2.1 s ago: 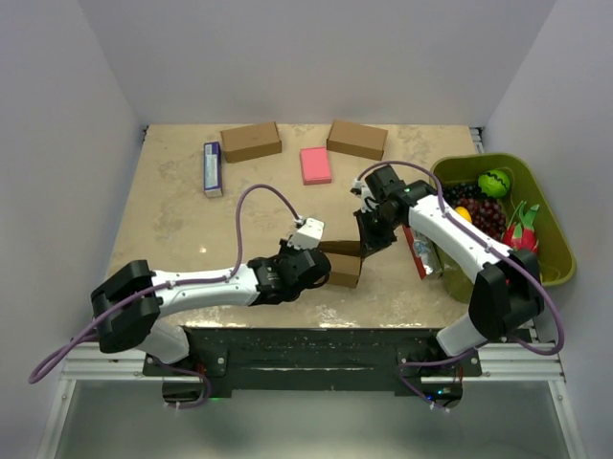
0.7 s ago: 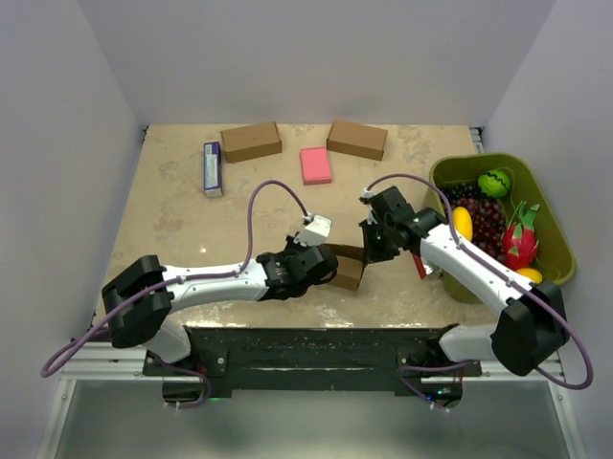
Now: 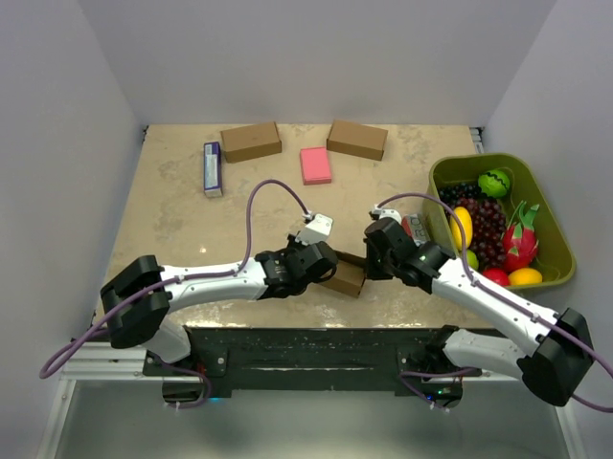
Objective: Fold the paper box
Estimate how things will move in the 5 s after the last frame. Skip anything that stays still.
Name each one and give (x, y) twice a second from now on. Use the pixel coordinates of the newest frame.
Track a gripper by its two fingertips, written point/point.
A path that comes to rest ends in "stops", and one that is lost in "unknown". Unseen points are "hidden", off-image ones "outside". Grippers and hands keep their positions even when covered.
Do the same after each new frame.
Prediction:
brown paper box: (342, 272) (340, 274) (344, 278) (345, 277) (346, 276) (346, 275) (345, 277) (345, 279) (344, 283) stops
robot's right gripper: (364, 271)/(365, 270) (363, 275)/(364, 275) (350, 285)/(374, 280) (366, 270)/(389, 266) (369, 266)/(383, 263) (377, 263)/(378, 263) (375, 266)/(375, 266) (369, 287)/(369, 287) (364, 297)/(375, 295) (363, 270)/(384, 267) (361, 272)/(377, 268)

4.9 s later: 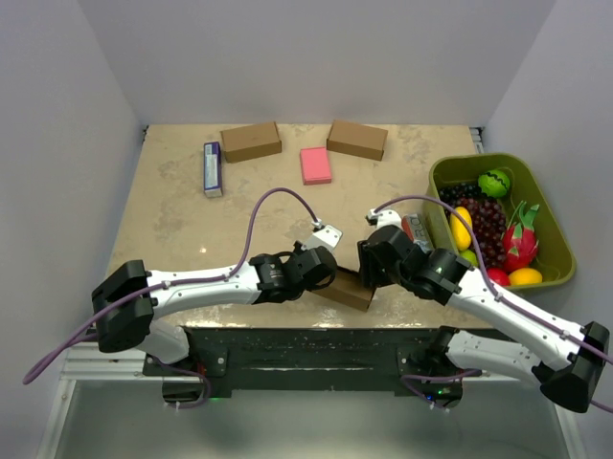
brown paper box: (344, 286) (344, 286) (343, 287) (342, 281) (340, 279) (339, 278) (337, 276) (336, 276) (336, 276) stops
robot's left gripper: (305, 266)/(305, 266) (306, 267)/(306, 267) (306, 267)/(306, 267) (302, 265)/(315, 274) (299, 267)/(317, 280) (302, 234)/(324, 245) (307, 229)/(325, 237) (305, 240)/(320, 246) (308, 246)/(317, 250) (304, 247)/(315, 252) (290, 244)/(305, 250)
robot's right gripper: (361, 272)/(378, 268) (362, 273)/(367, 271) (361, 276)/(363, 275) (358, 276)/(359, 275) (358, 275)/(359, 275) (355, 276)/(356, 275) (354, 277)/(355, 276) (352, 279)/(353, 279) (346, 287)/(349, 285) (340, 288)/(350, 284) (339, 288)/(350, 284)

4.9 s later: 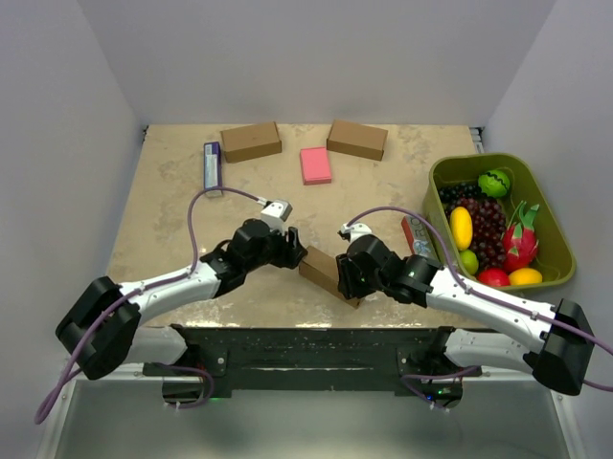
robot's right gripper: (339, 288)/(350, 284) (339, 288)/(350, 284) (339, 288)/(349, 284) (338, 290)/(348, 286) (347, 265)/(371, 262) (367, 272)/(382, 274) (366, 278)/(378, 280) (367, 281)/(371, 281) (368, 282)/(369, 282) (368, 283)/(372, 284) (361, 282)/(363, 282)

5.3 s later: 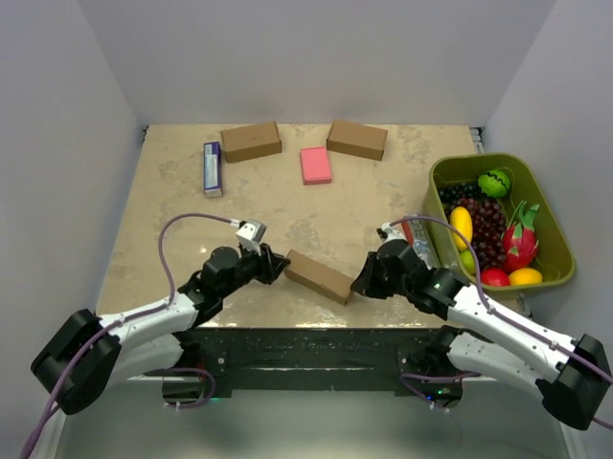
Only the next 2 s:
brown paper box: (319, 276) (317, 283) (314, 290) stops
robot's left gripper: (283, 256)/(289, 259) (276, 266)/(283, 269) (265, 272)/(282, 277) (220, 219)/(249, 218) (213, 208)/(244, 209)
robot's right gripper: (352, 287)/(354, 287) (351, 298)/(361, 298) (342, 298)/(364, 297) (361, 238)/(391, 238) (388, 207)/(419, 208)

